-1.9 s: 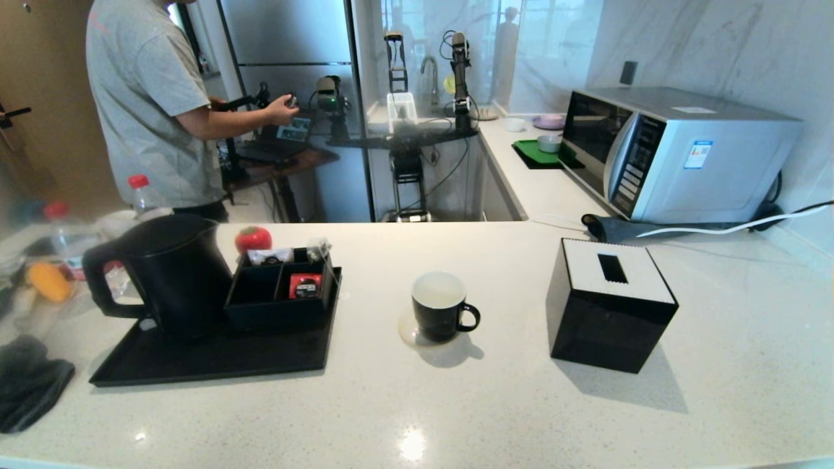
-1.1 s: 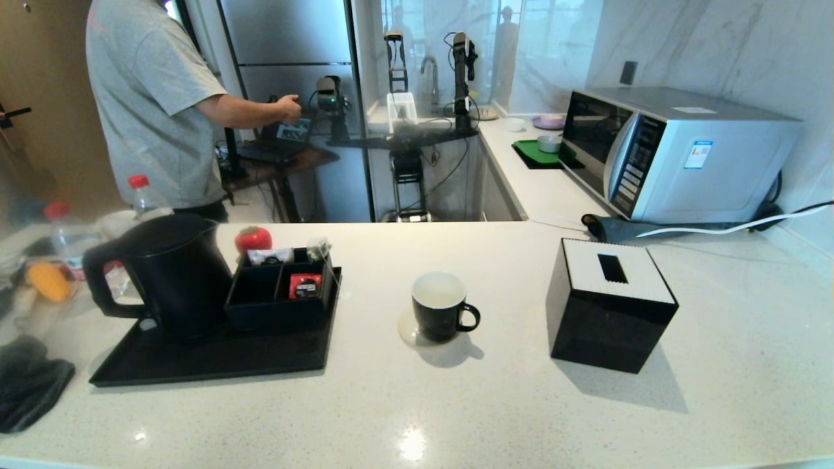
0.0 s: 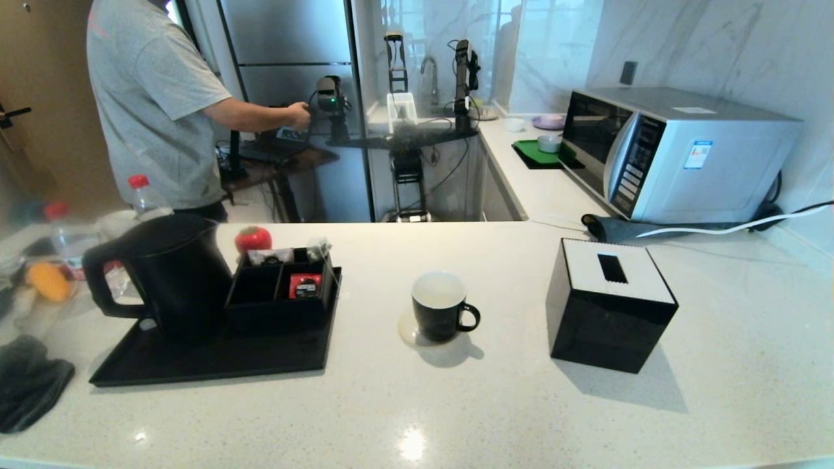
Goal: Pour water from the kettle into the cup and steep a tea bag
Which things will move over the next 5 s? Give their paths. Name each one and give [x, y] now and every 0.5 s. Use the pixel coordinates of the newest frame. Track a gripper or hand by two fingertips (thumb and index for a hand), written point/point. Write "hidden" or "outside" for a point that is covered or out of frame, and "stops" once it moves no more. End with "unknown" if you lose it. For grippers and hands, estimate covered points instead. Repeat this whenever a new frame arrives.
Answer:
hand on the right: [306, 104]/[310, 116] [309, 101]/[313, 111] [309, 100]/[313, 111] [310, 102]/[314, 112] [306, 98]/[313, 109] [302, 91]/[308, 102] [299, 83]/[302, 92] [298, 83]/[302, 92] [297, 88]/[305, 96] stops
robot's left gripper: outside outside [32, 386]/[34, 385] [43, 359]/[45, 358] [4, 350]/[59, 335] [0, 318]/[76, 304] [28, 325]/[105, 313] [32, 309]/[108, 297] [44, 300]/[119, 290] [43, 288]/[117, 279] [48, 279]/[121, 271]

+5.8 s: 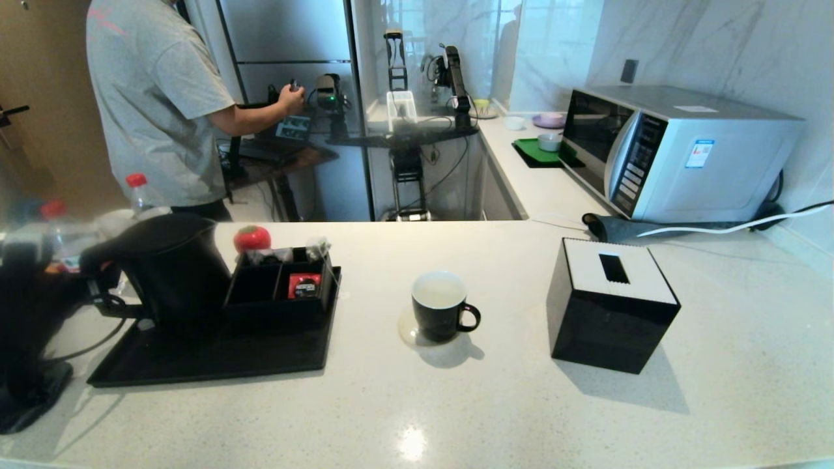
black electric kettle: [167, 278] [167, 278] [167, 278] [163, 276] [158, 278] [157, 277] [152, 273] [146, 270] [153, 265] [165, 261] [187, 256]
hand on the right: [289, 85]/[304, 89] [287, 83]/[301, 87] [284, 82]/[298, 85] [284, 85]/[295, 88] [278, 93]/[288, 95] [253, 88]/[266, 92] [237, 97]/[251, 102] [222, 105]/[236, 111] [218, 112]/[233, 118] [221, 119]/[237, 124] [205, 114]/[221, 117]
hand on the left: outside outside outside [224, 99]/[231, 103] [210, 99]/[219, 103] [193, 108]/[202, 109] outside outside outside outside [176, 157]/[187, 161]
robot's left gripper: [51, 255]/[122, 250] [54, 247]/[125, 243] [54, 246]/[125, 242] [78, 247]/[110, 245] [87, 248]/[105, 247] [88, 246]/[106, 244] [79, 236]/[98, 235] [66, 227]/[86, 226] [52, 220]/[73, 219] [64, 204]/[86, 203] [104, 196]/[125, 197]

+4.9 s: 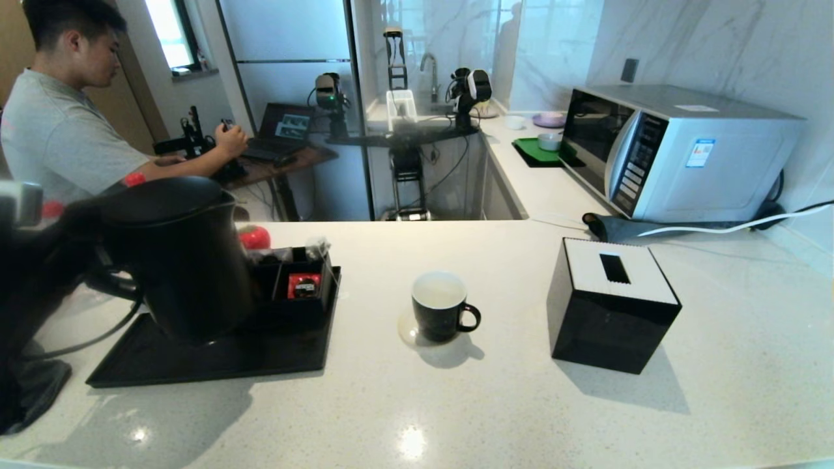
black electric kettle: [173, 258] [226, 251] [278, 243] [308, 252] [322, 263] [329, 258] [333, 266] [332, 271] [332, 274] [335, 277] [337, 280]
hand on the right: [223, 124]/[240, 128] [156, 87]/[171, 87] [88, 50]/[103, 46] [75, 39]/[90, 34] [75, 30]/[87, 27] [182, 141]/[195, 140] outside outside outside outside outside
hand on the left: [175, 156]/[185, 159] [180, 158]/[194, 165] [184, 160]/[202, 171] outside outside outside [222, 128]/[238, 121] stops
robot's left gripper: [93, 198]/[114, 198] [140, 185]/[160, 186] [199, 177]/[219, 178] [240, 184]/[259, 185] [250, 197]/[269, 200] [260, 189]/[279, 192] [273, 196]/[291, 200] [274, 195]/[292, 201] [274, 198]/[292, 204] [279, 200]/[296, 207] [290, 199]/[306, 207]

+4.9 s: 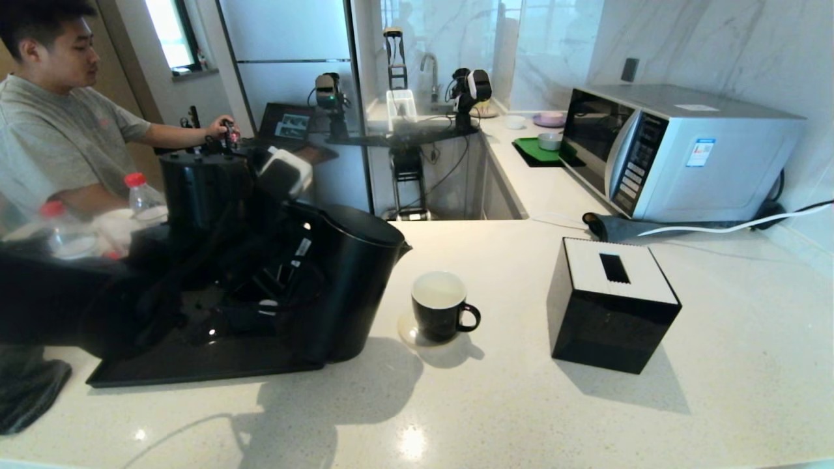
black electric kettle: [336, 279] [340, 282] [344, 285] [346, 286] [348, 280] [352, 278] [355, 280] [359, 280] [358, 283] [354, 288] [354, 291]
hand on the left: [223, 132]/[236, 125] [223, 131]/[236, 125] [223, 131]/[236, 124] [223, 130]/[236, 124] [167, 102]/[171, 94] [113, 97]/[113, 86] outside outside outside outside outside
robot's left gripper: [286, 200]/[303, 208] [300, 200]/[316, 208] [305, 206]/[321, 216] [305, 205]/[320, 215] [310, 198]/[324, 207] [317, 196]/[330, 206] [323, 201]/[336, 211] [327, 198]/[340, 209] [326, 201]/[340, 212] [323, 206]/[336, 217] [319, 210]/[333, 222]

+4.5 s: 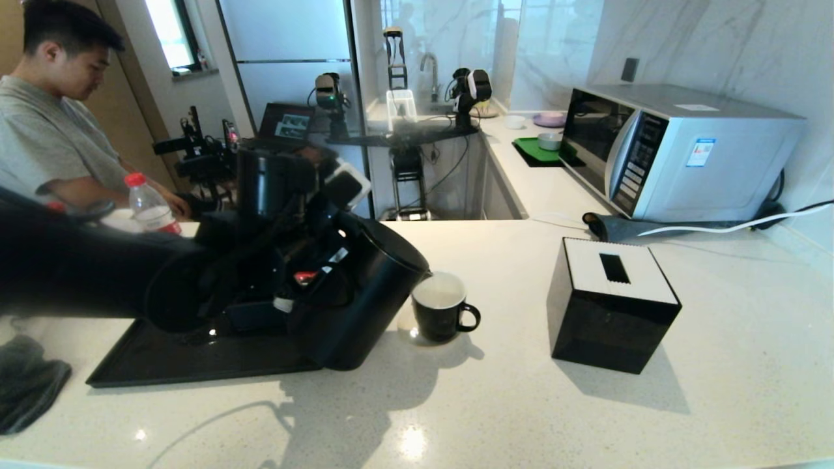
hand on the right: [184, 205]/[190, 214] [180, 203]/[186, 212] [179, 202]/[185, 212] [182, 203]/[188, 213] [185, 205]/[192, 215] [185, 204]/[192, 213] [186, 203]/[192, 213] [136, 177]/[145, 187] [121, 167]/[131, 179] stops

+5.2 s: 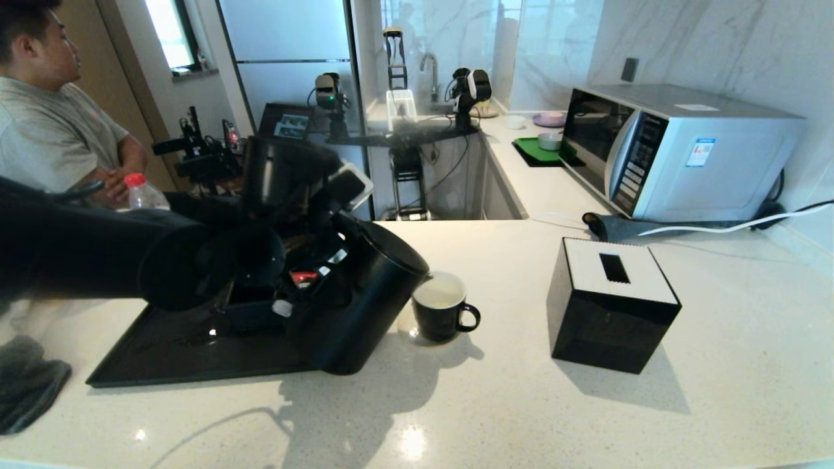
black electric kettle: [354, 292] [351, 287] [349, 283] [336, 247] [260, 229] [179, 212] [110, 220] [102, 242] [122, 266] [135, 272] [146, 275]
hand on the right: [119, 171]/[129, 179] [176, 205]/[184, 215] outside outside outside outside outside outside outside outside outside
hand on the left: outside outside outside outside outside outside outside [180, 197]/[193, 193] [197, 193]/[209, 194] stops
robot's left gripper: [322, 211]/[335, 222] [315, 207]/[329, 218] [303, 202]/[320, 211] [270, 166]/[290, 173] [188, 133]/[213, 138] [55, 142]/[86, 142] outside outside [8, 234]/[34, 229] [39, 252]/[63, 248] [60, 252]/[81, 248]

